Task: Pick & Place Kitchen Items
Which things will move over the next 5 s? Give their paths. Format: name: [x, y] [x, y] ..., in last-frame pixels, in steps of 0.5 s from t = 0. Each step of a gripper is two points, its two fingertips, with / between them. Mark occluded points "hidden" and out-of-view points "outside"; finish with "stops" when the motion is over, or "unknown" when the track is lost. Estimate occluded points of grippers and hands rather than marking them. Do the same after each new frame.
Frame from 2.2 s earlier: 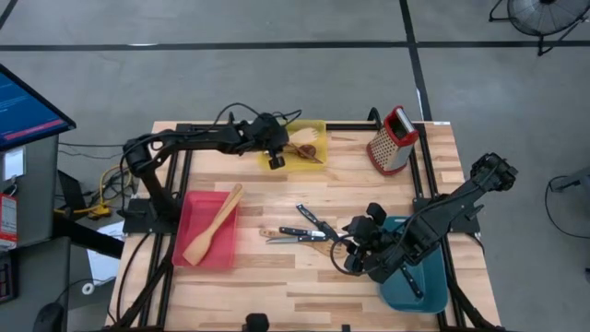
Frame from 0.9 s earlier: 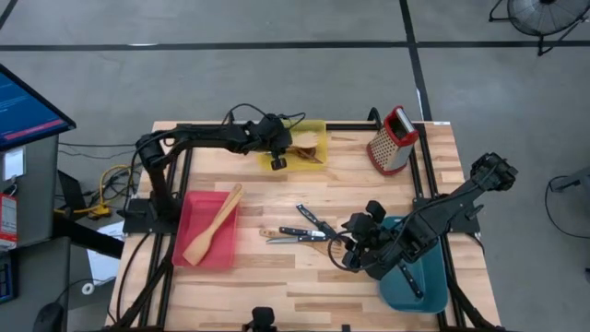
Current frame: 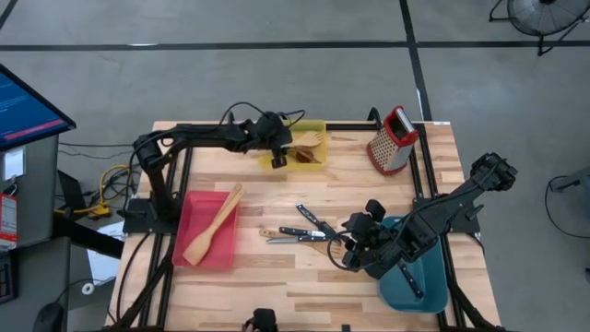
narrow steak knife: [299, 240] [299, 240] [299, 240] [299, 240] [299, 240] [299, 240] [299, 241] [299, 242] [297, 238] [278, 224] [231, 228]
robot's left gripper: [288, 138]/[291, 147] [296, 161]/[293, 180] [284, 227]/[281, 247] [313, 239]/[311, 257] [322, 233]/[321, 249] [319, 233]/[320, 248] [319, 239]/[319, 248] [319, 242]/[319, 245] [323, 237]/[323, 241] [307, 217]/[307, 221] [269, 213]/[267, 217]
robot's right gripper: [336, 234]/[342, 224] [336, 234]/[342, 224] [336, 236]/[341, 226] [336, 238]/[341, 228] [337, 241]/[342, 230] [337, 241]/[342, 230] [337, 241]/[342, 230] [337, 241]/[342, 230] [337, 241]/[342, 230] [338, 245]/[343, 235] [338, 246]/[343, 236]

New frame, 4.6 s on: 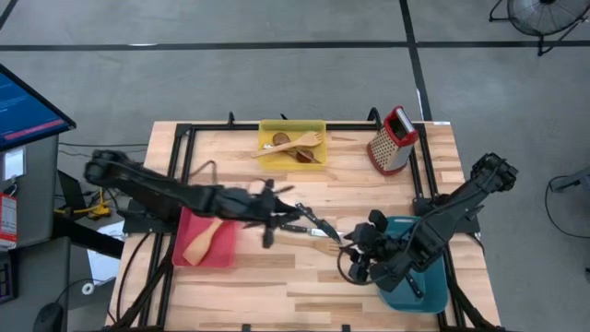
narrow steak knife: [273, 220] [220, 230] [198, 233] [221, 224] [244, 215] [262, 209] [273, 208] [282, 207] [285, 202] [289, 196] [289, 196]
robot's left gripper: [301, 213]/[301, 217] [258, 216]/[256, 220] [198, 234]/[193, 239] [143, 247]/[138, 251] [224, 233]/[221, 239] [277, 209]/[278, 213] [287, 203]/[289, 207] [288, 203]/[289, 207] [290, 196]/[291, 199] [293, 191]/[294, 195] [294, 191]/[295, 194]
robot's right gripper: [339, 246]/[344, 236] [338, 246]/[343, 235] [337, 244]/[342, 234] [337, 244]/[342, 234] [337, 244]/[342, 234] [331, 228]/[338, 219] [319, 199]/[329, 192] [304, 192]/[319, 180] [300, 188]/[315, 176] [287, 193]/[302, 181] [284, 192]/[297, 181]

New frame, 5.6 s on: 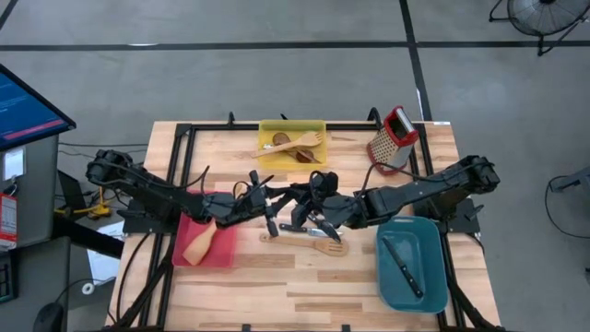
narrow steak knife: [289, 196] [292, 200] [331, 207] [392, 232] [397, 248] [400, 256] [401, 258] stops
robot's left gripper: [294, 191]/[295, 194] [294, 194]/[298, 207] [292, 200]/[297, 219] [292, 201]/[296, 218] [292, 202]/[296, 218] [292, 202]/[296, 218] [292, 202]/[296, 218] [292, 202]/[296, 218] [294, 210]/[296, 229] [297, 226]/[295, 243] [299, 215]/[298, 231]
robot's right gripper: [288, 188]/[290, 186] [290, 188]/[293, 186] [336, 187]/[338, 186] [394, 212]/[397, 211] [397, 234]/[400, 232] [394, 246]/[396, 244] [386, 245]/[389, 243] [383, 243]/[387, 240] [374, 249]/[381, 241] [368, 260]/[375, 250] [369, 264]/[376, 254]

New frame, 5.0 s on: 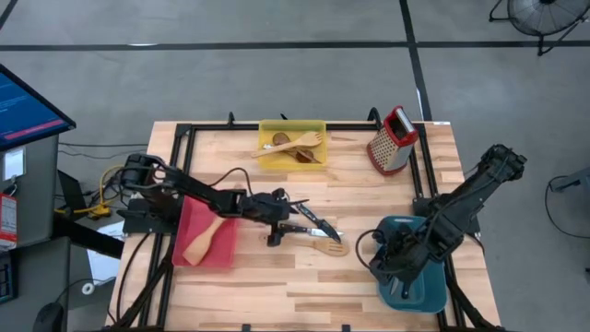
knife with wide silver blade: [310, 231] [310, 231] [312, 231] [313, 218] [307, 200] [183, 227] [176, 227] [271, 190] [278, 160] [286, 166] [293, 172]
knife with black blade: [319, 222] [319, 222] [319, 222] [321, 203] stops
robot's left gripper: [299, 215]/[298, 231] [296, 220]/[295, 236] [296, 224]/[295, 230] [297, 220]/[297, 223] [288, 207]/[287, 211] [219, 226]/[215, 230] [177, 238]/[170, 242] [262, 188]/[263, 193] [261, 170]/[264, 173] [274, 183]/[276, 187] [275, 186]/[277, 190]
robot's right gripper: [369, 264]/[376, 254] [367, 263]/[374, 255] [366, 264]/[373, 255] [366, 264]/[372, 256] [363, 261]/[370, 252] [358, 255]/[365, 246] [357, 255]/[364, 246] [356, 256]/[363, 247] [348, 234]/[355, 226] [325, 196]/[336, 191] [297, 188]/[309, 181]

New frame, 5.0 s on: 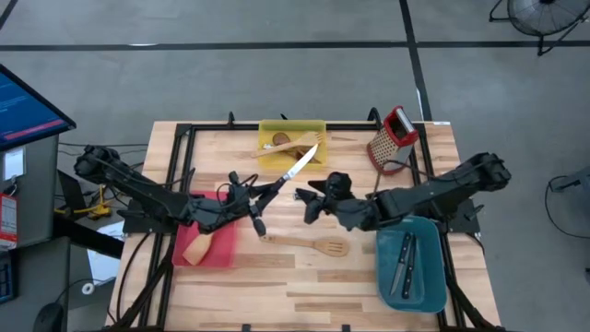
knife with wide silver blade: [293, 172] [295, 171] [295, 171] [291, 173] [301, 173] [340, 185] [381, 220] [396, 245] [403, 251] [403, 255] [404, 263]
robot's left gripper: [275, 186]/[277, 190] [279, 190]/[282, 193] [281, 185]/[283, 189] [282, 187]/[284, 191] [284, 193]/[288, 201] [284, 204]/[288, 219] stops
robot's right gripper: [297, 188]/[309, 181] [279, 191]/[290, 183] [279, 183]/[289, 175] [280, 183]/[283, 181] [285, 182]/[288, 180] [334, 190]/[337, 188] [377, 235]/[381, 234] [400, 270]/[404, 269] [407, 268]/[411, 266] stops

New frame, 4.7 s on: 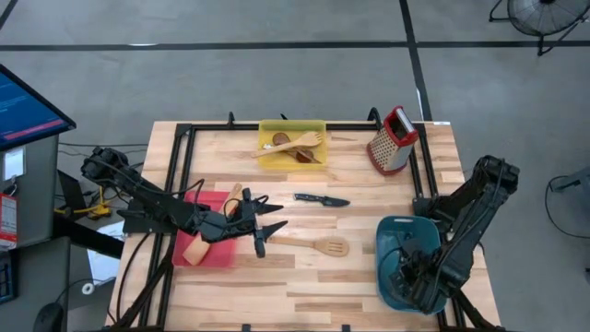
knife with wide silver blade: [404, 259] [405, 266] [405, 267] stops
robot's left gripper: [284, 208]/[287, 221] [283, 208]/[287, 221] [284, 207]/[287, 220] [284, 207]/[287, 220] [284, 207]/[287, 220] [284, 208]/[288, 222] [287, 216]/[289, 233] stops
robot's right gripper: [408, 272]/[412, 270] [404, 270]/[408, 268] [403, 276]/[407, 274] [402, 276]/[406, 275] [401, 276]/[408, 272] [399, 271]/[413, 263] [367, 271]/[373, 260] [352, 285]/[351, 269] [346, 277]/[345, 261] [336, 257]/[339, 241] [315, 250]/[319, 234]

